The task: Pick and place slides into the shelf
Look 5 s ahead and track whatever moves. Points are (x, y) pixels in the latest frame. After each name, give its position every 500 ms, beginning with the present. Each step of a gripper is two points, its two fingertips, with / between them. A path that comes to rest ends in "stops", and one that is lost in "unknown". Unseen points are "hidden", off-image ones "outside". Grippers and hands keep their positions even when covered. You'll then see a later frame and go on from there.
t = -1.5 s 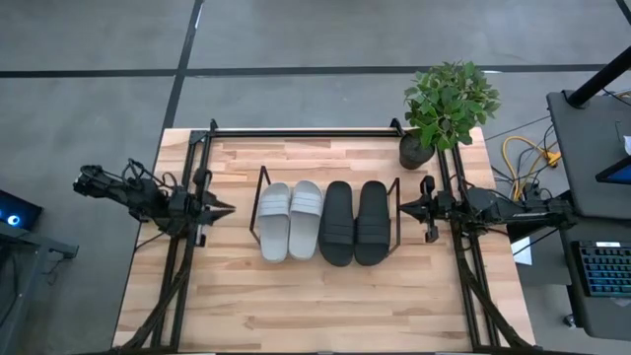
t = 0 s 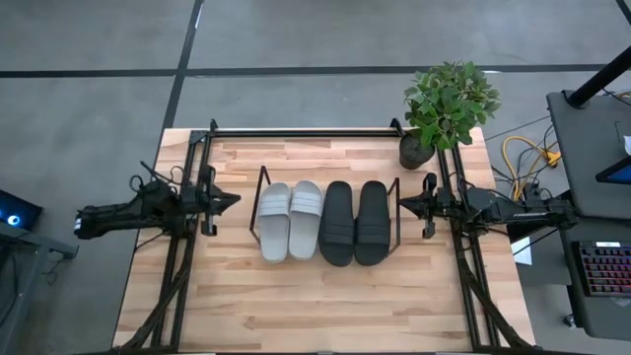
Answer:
robot's left gripper: (239, 196)/(239, 196) (246, 207)/(246, 207) stops

